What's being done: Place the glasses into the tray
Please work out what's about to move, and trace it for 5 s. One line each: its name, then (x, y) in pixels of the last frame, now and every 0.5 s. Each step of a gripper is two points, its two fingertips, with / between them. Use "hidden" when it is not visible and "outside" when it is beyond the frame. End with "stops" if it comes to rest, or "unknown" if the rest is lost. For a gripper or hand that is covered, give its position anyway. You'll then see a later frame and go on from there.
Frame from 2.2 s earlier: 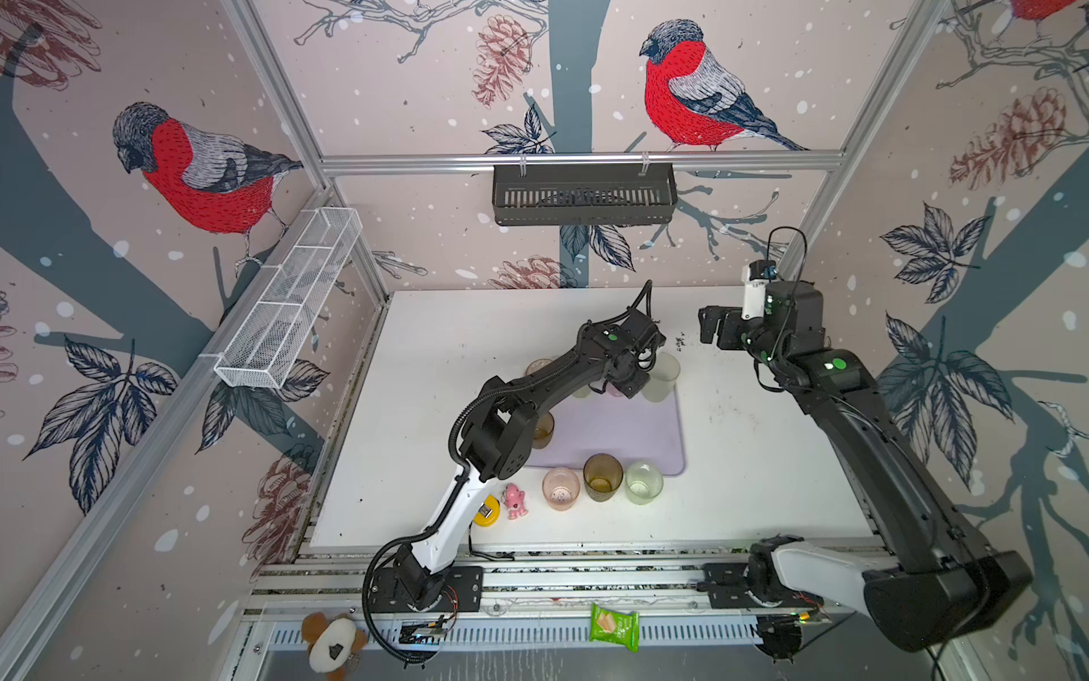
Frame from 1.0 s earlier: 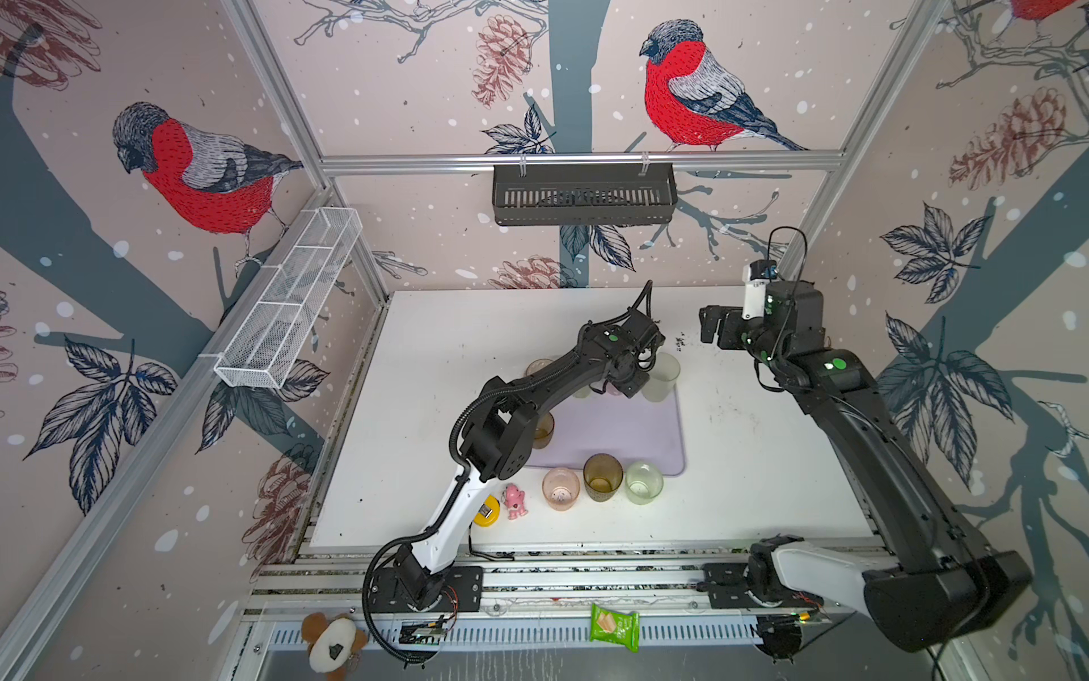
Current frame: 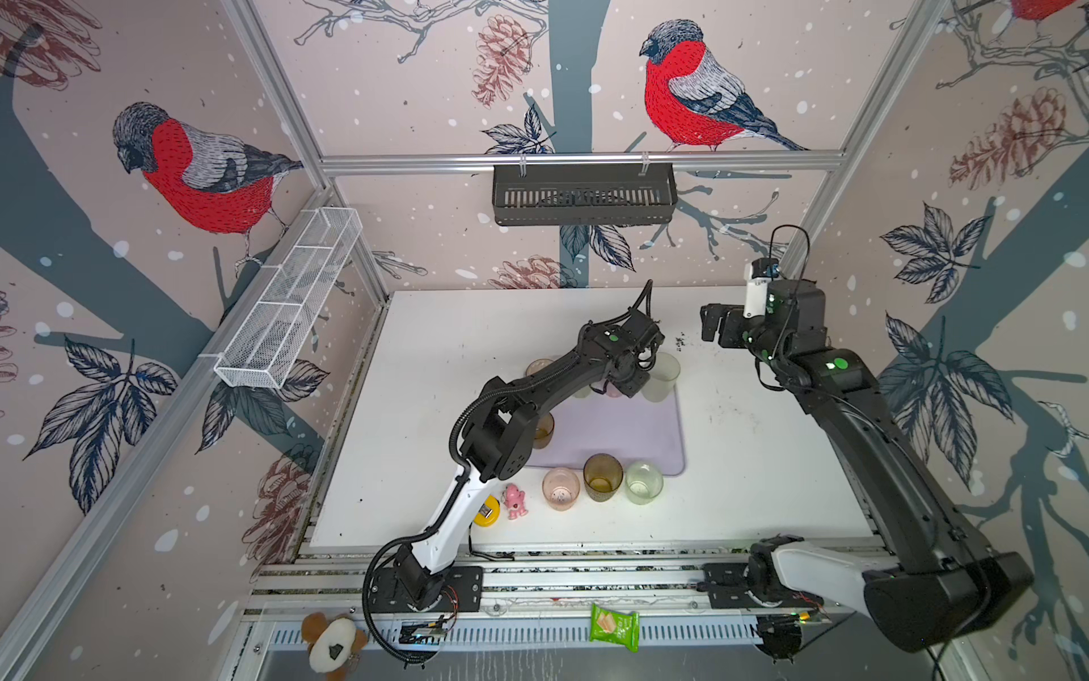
robot's left gripper: (627, 378)/(634, 385) (626, 375)/(635, 383) (622, 375)/(632, 384) (599, 367)/(625, 382) (565, 385)/(605, 400) (512, 396)/(555, 402) (493, 402)/(534, 403) (497, 417)/(536, 416) (495, 434)/(534, 430) stops
robot's right gripper: (702, 310)/(749, 312) (702, 310)/(749, 312) (704, 311)/(752, 313) (700, 324)/(747, 326) (664, 344)/(709, 342) (623, 372)/(668, 367) (613, 411)/(654, 401) (611, 444)/(643, 427) (607, 456)/(631, 440) (605, 462)/(623, 449) (607, 462)/(620, 453)

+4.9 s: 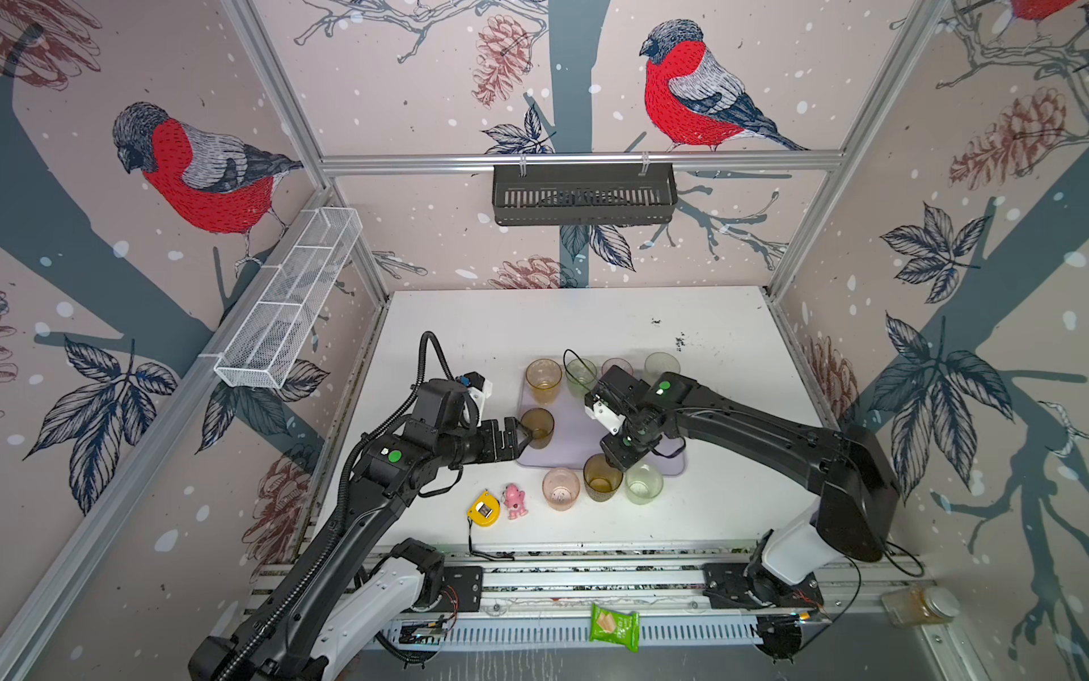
brown glass: (602, 477) (602, 477) (602, 476) (601, 475) (601, 473) (601, 461) (594, 449) (588, 436) (582, 424) stops
robot's right gripper: (607, 462)/(620, 453) (607, 462)/(617, 454) (610, 462)/(615, 458) (611, 461)/(613, 460) (611, 458)/(612, 458) (611, 447)/(612, 447) (606, 422)/(607, 421) (600, 415)/(600, 415) (595, 411)/(596, 411) stops

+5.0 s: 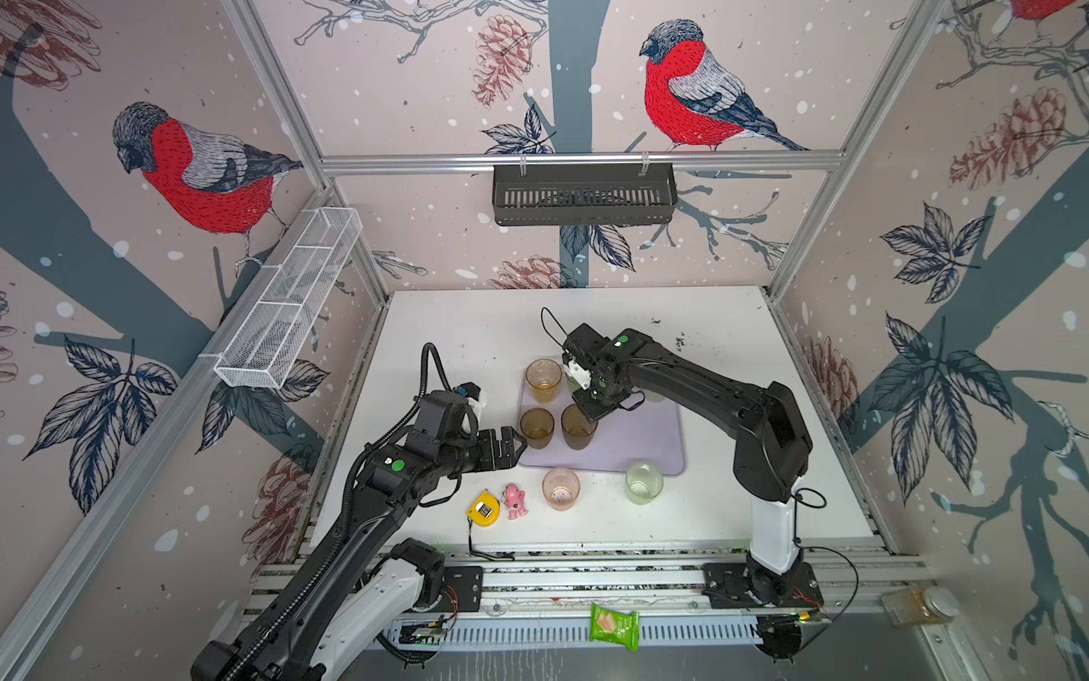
robot's left gripper: (487, 448)/(525, 443) (487, 448)/(526, 443) (487, 448)/(526, 443) (488, 446)/(527, 442) (490, 441)/(529, 439) (500, 438)/(537, 441) (523, 438)/(559, 449) (547, 445)/(583, 466) (557, 444)/(593, 468) stops
robot's right gripper: (590, 413)/(591, 412) (588, 413)/(589, 412) (586, 414)/(590, 412) (581, 413)/(592, 407) (578, 408)/(597, 398) (589, 405)/(614, 395) (621, 423)/(647, 415) (639, 448)/(666, 443) (646, 466)/(671, 463) (648, 472)/(665, 470) (647, 473)/(659, 472)

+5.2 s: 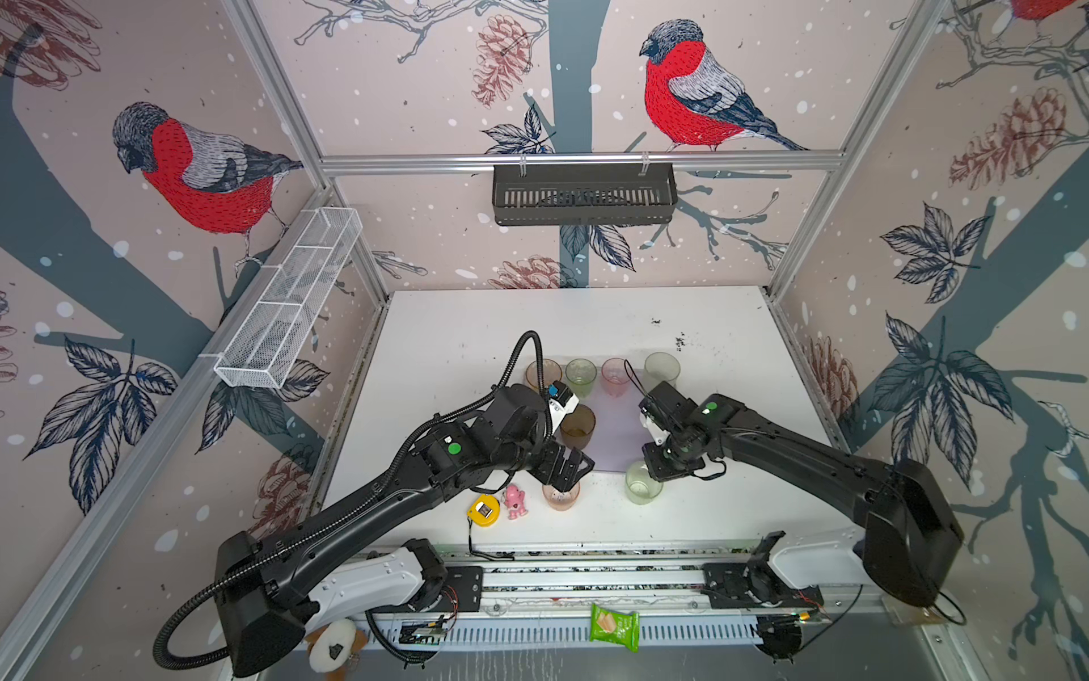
pale green glass: (643, 482) (643, 482) (642, 480) (640, 478) (638, 470) (635, 456) (632, 442) (628, 433) (624, 431) stops
robot's right gripper: (648, 473)/(658, 472) (650, 474)/(656, 473) (651, 474)/(655, 473) (651, 474)/(654, 473) (650, 466)/(652, 466) (648, 449)/(650, 449) (646, 434)/(648, 434) (642, 425)/(643, 424) (638, 424)/(640, 424) stops

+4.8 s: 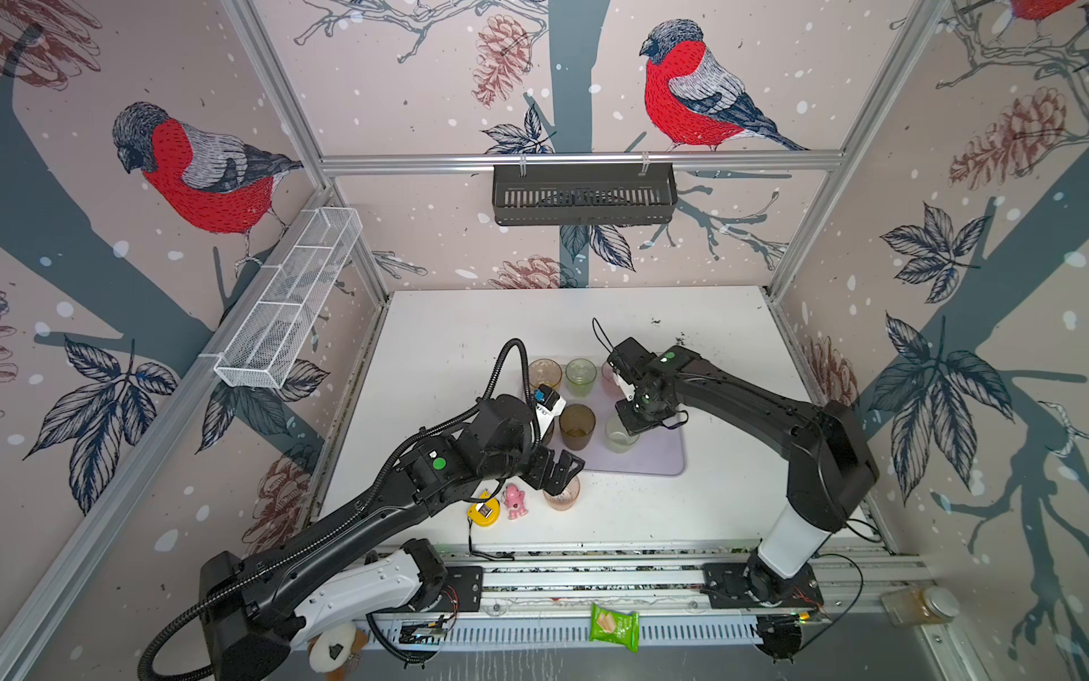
robot's left gripper: (546, 441)/(583, 465) (544, 440)/(581, 464) (544, 440)/(581, 464) (544, 441)/(581, 465) (544, 441)/(581, 465) (543, 443)/(580, 467) (537, 447)/(574, 469) (528, 455)/(565, 475) (522, 463)/(558, 480) (513, 473)/(548, 489) (504, 483)/(539, 496)
robot's right gripper: (634, 425)/(635, 424) (630, 424)/(632, 424) (629, 424)/(630, 424) (627, 427)/(632, 425) (623, 428)/(633, 424) (615, 423)/(631, 417) (608, 427)/(626, 420) (603, 455)/(627, 445) (592, 482)/(615, 472) (577, 486)/(598, 477) (568, 486)/(587, 478)

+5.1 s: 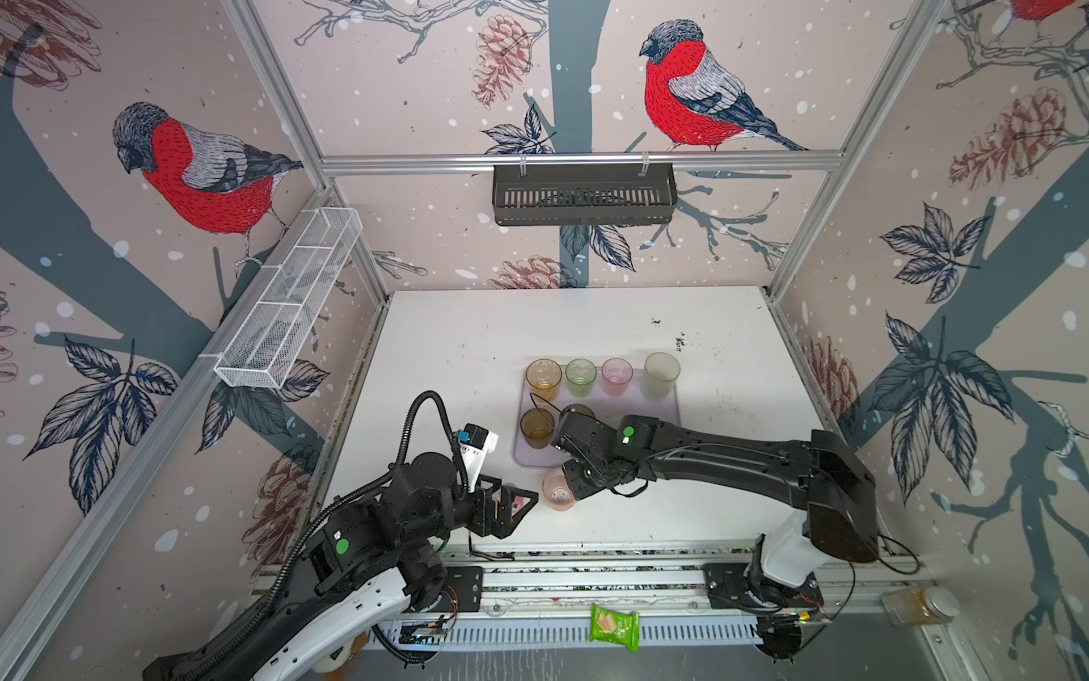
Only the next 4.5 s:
peach pink glass: (561, 489) (561, 489) (562, 488) (566, 487) (572, 486) (586, 485) (612, 484) (634, 474) (652, 457) (670, 438)
robot's left gripper: (503, 483)/(537, 497) (494, 486)/(529, 498) (492, 480)/(528, 492) (494, 479)/(531, 491) (494, 478)/(530, 491) (498, 478)/(535, 490) (517, 469)/(553, 484) (533, 458)/(569, 477) (535, 442)/(571, 460) (538, 435)/(573, 453)
robot's right gripper: (568, 483)/(585, 476) (565, 478)/(579, 471) (569, 479)/(579, 474) (575, 480)/(581, 477) (583, 475)/(584, 475) (592, 474)/(594, 473) (624, 480)/(625, 480) (648, 467)/(649, 467) (666, 449)/(668, 449) (684, 435)/(686, 434)

